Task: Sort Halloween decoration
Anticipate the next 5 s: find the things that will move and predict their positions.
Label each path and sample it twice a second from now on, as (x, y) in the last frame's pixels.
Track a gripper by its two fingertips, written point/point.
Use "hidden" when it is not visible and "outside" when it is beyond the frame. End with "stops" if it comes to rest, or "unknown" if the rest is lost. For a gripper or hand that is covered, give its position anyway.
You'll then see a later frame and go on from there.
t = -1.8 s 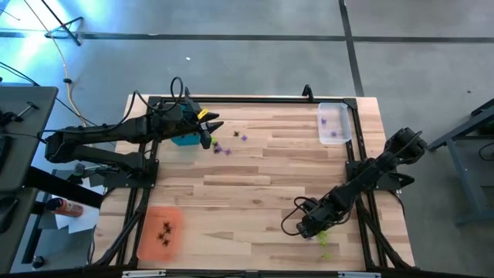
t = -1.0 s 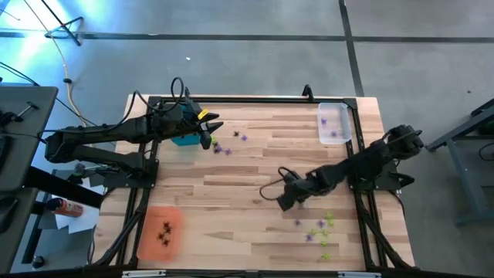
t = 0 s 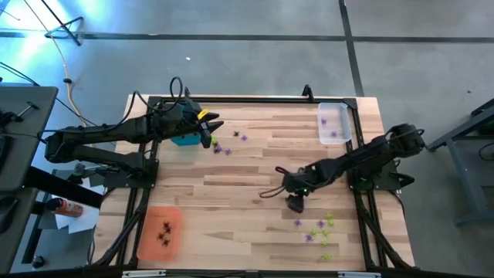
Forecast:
black toy spider: hidden hidden hidden hidden hidden hidden (265, 137) (263, 136) (254, 136) stops
robot's left gripper: (219, 116)/(223, 122) (220, 116)/(223, 121) (220, 116)/(223, 121) (219, 115)/(223, 120) (218, 103)/(222, 110) (242, 122)/(244, 129) (262, 137)/(260, 144) (263, 135)/(260, 142) (262, 137)/(260, 145) (260, 141)/(259, 144) (258, 138)/(258, 138)
robot's right gripper: (289, 203)/(292, 192) (288, 202)/(286, 191) (287, 206)/(286, 196) (290, 200)/(290, 199) (284, 171)/(284, 171) (262, 138)/(262, 138) (266, 136)/(266, 136) (265, 134)/(265, 134) (254, 136)/(254, 136) (255, 136)/(255, 136) (255, 133)/(255, 132)

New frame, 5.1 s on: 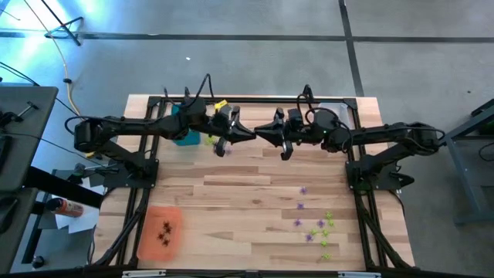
black toy spider: (255, 134) hidden hidden hidden hidden hidden hidden hidden (167, 239) stops
robot's left gripper: (256, 136)/(256, 136) (228, 151)/(228, 151) (168, 223)/(168, 223) (159, 231)/(159, 231) (162, 227)/(162, 227) (162, 234)/(162, 235) (166, 224)/(166, 232) (208, 164)/(209, 174) (216, 151)/(216, 160) stops
robot's right gripper: (256, 131)/(256, 129) (275, 110)/(278, 101) (277, 117)/(282, 108) (278, 119)/(283, 111) (279, 117)/(284, 109) (279, 118)/(284, 110) (279, 119)/(285, 111) (279, 119)/(285, 112) stops

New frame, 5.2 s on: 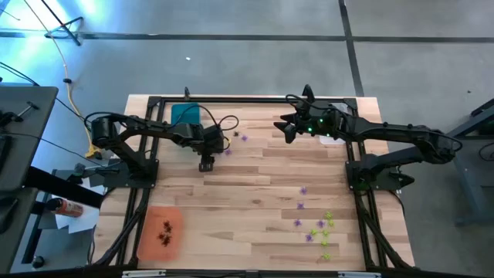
teal plastic bin: (185, 124) (188, 123) (195, 125) (199, 127) stops
robot's left gripper: (214, 152)/(214, 161) (212, 162)/(213, 170) (214, 174)/(214, 183) (210, 162)/(208, 172) (210, 163)/(209, 171) (211, 169)/(211, 170) (213, 175)/(213, 175) (217, 143)/(217, 143) (185, 203)/(185, 203) (160, 233)/(160, 233) (162, 228)/(162, 228)
robot's right gripper: (274, 124)/(280, 118) (271, 128)/(276, 122) (270, 132)/(275, 125) (270, 131)/(275, 123) (270, 131)/(275, 123) (270, 129)/(276, 122) (268, 135)/(270, 127) (269, 138)/(267, 126) (268, 140)/(267, 130) stops

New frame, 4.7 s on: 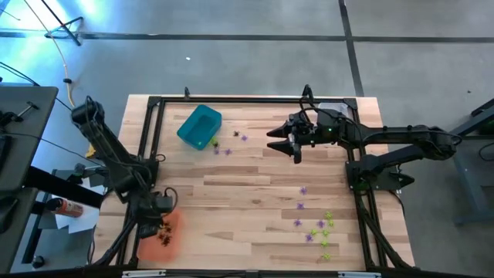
robot's left gripper: (161, 227)/(161, 227) (161, 228)/(161, 228) (158, 229)/(156, 238) (199, 173)/(200, 183) (226, 138)/(228, 148) (218, 123)/(221, 133) (212, 117)/(215, 127) stops
robot's right gripper: (267, 144)/(267, 135) (267, 143)/(268, 133) (267, 143)/(268, 134) (267, 145)/(267, 135) (268, 145)/(267, 136) (249, 136)/(253, 129) (230, 132)/(237, 127) (237, 131)/(237, 131) (235, 133)/(235, 133) (239, 134)/(239, 134) (254, 131)/(254, 131)

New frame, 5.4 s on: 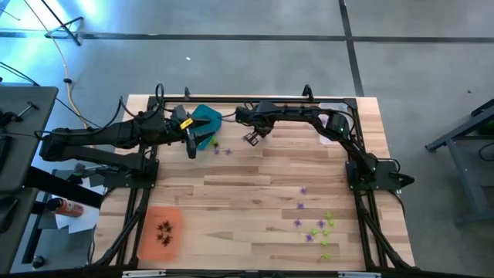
black toy spider: hidden hidden (284, 174) (284, 174) hidden hidden hidden hidden hidden hidden (252, 159)
robot's left gripper: (211, 122)/(214, 131) (211, 121)/(214, 130) (209, 117)/(213, 126) (209, 117)/(213, 126) (209, 117)/(213, 126) (208, 117)/(213, 126) (209, 117)/(213, 126) (211, 119)/(216, 128) (249, 144)/(249, 155) (253, 152)/(252, 163) (254, 154)/(252, 166)
robot's right gripper: (266, 135)/(266, 135) (275, 156)/(275, 156) (287, 164)/(287, 164) (284, 177)/(286, 170) (286, 176)/(285, 168) (287, 178)/(286, 171) (284, 171)/(284, 171) (277, 160)/(277, 160) (259, 159)/(259, 159) (256, 161)/(256, 161) (255, 162)/(255, 162)

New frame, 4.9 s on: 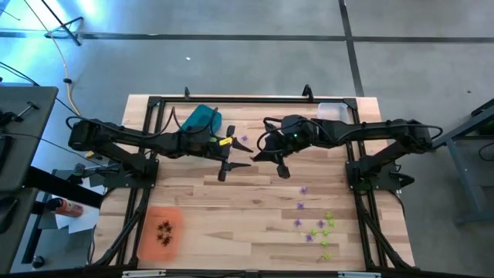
black toy spider: (252, 158) (251, 160) (251, 161) (249, 158) (243, 153) (235, 156) (226, 166) (218, 174) hidden hidden hidden
robot's left gripper: (254, 153)/(251, 165) (254, 157)/(252, 166) (254, 163)/(254, 165) (252, 161)/(252, 161) (240, 151)/(240, 151) (237, 153)/(237, 153) (237, 155)/(237, 155) (206, 188)/(206, 188) (160, 233)/(160, 233) (158, 235)/(158, 236) (161, 233)/(159, 239)
robot's right gripper: (255, 160)/(255, 160) (253, 162)/(253, 162) (254, 163)/(254, 163) (258, 160)/(258, 157) (288, 164)/(290, 154) (294, 173)/(297, 165) (293, 172)/(294, 163) (291, 160)/(294, 150) (292, 154)/(295, 144) stops

